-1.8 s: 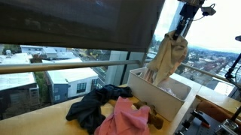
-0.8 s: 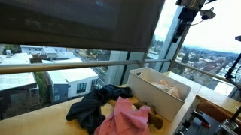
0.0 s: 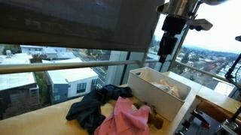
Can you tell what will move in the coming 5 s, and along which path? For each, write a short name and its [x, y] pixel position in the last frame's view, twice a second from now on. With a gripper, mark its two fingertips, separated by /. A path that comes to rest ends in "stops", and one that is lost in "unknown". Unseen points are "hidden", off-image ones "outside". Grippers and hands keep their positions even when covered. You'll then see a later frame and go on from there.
gripper: [159, 55]/[161, 62] [147, 81]/[150, 92] [136, 94]/[140, 110] [133, 109]/[136, 125] [128, 115]/[130, 130] [130, 113]/[130, 121] [139, 96]/[139, 96] [145, 75]/[146, 78] [143, 84]/[145, 93] [133, 95]/[134, 107] [130, 108]/[130, 121]

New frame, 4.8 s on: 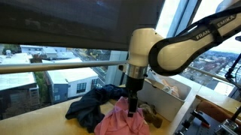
pink garment: [122, 121] [122, 122] [123, 122] [126, 116] [134, 90] [146, 62] [156, 54] [160, 59] [159, 81] [159, 85] [159, 85]
gripper: [130, 103]/[130, 115] [130, 115]/[130, 128] [130, 119]/[130, 124] [132, 110]/[132, 112] [140, 81]/[141, 83] [153, 47]/[154, 48] [163, 45]/[163, 46] [167, 51]/[167, 51] [168, 57]/[167, 57] [167, 55]/[167, 56] [161, 56]/[160, 58]

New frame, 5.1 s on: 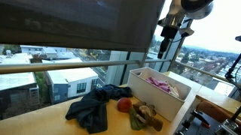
dark blue garment: [95, 106] [95, 106] [95, 106] [95, 106] [95, 106] [95, 106] [95, 106] [95, 106] [96, 103] [108, 97] [126, 85]
gripper: [159, 57]/[159, 59] [148, 62]/[148, 66] [131, 70]/[130, 77] [115, 78]/[113, 85] [107, 83]/[103, 91] [105, 91]/[101, 100] [104, 99]/[102, 105] [107, 97]/[107, 97] [110, 75]/[110, 76] [127, 56]/[127, 56] [152, 40]/[152, 40]

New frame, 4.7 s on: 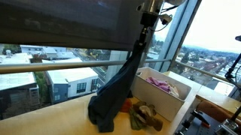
dark blue garment: [114, 94] [137, 78] [157, 51] [164, 46] [164, 45] [169, 42] [170, 41] [168, 42] [167, 46] [166, 52] [166, 57]
gripper: [140, 50]/[139, 50] [163, 27]/[163, 27] [184, 3]/[184, 2] outside outside outside outside outside outside [180, 11]/[180, 11] [177, 29]/[177, 29]

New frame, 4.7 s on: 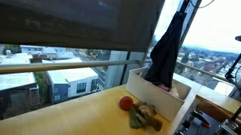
dark blue garment: [166, 55] [167, 59] [168, 63] [168, 66] [167, 71] [167, 75] [167, 77] [165, 81] [164, 83] stops
gripper: [178, 21]/[178, 21] [177, 34]/[177, 34] [179, 38]/[179, 38] [178, 44]/[178, 44] [175, 55]/[175, 56] [173, 64]/[173, 64] [173, 65]/[173, 65] [172, 62]/[172, 63] [170, 56]/[170, 58] [162, 62]/[163, 67] [160, 77]/[166, 87]

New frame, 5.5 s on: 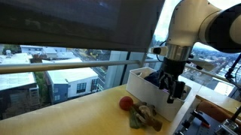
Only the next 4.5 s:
gripper: [161, 89]/[169, 102] [154, 98]/[162, 112] [146, 105]/[151, 117] [141, 107]/[144, 119] [139, 105]/[141, 116] [137, 108]/[138, 112] [138, 110]/[138, 110] [139, 105]/[139, 108] [140, 97]/[141, 105] [143, 102]/[144, 111]

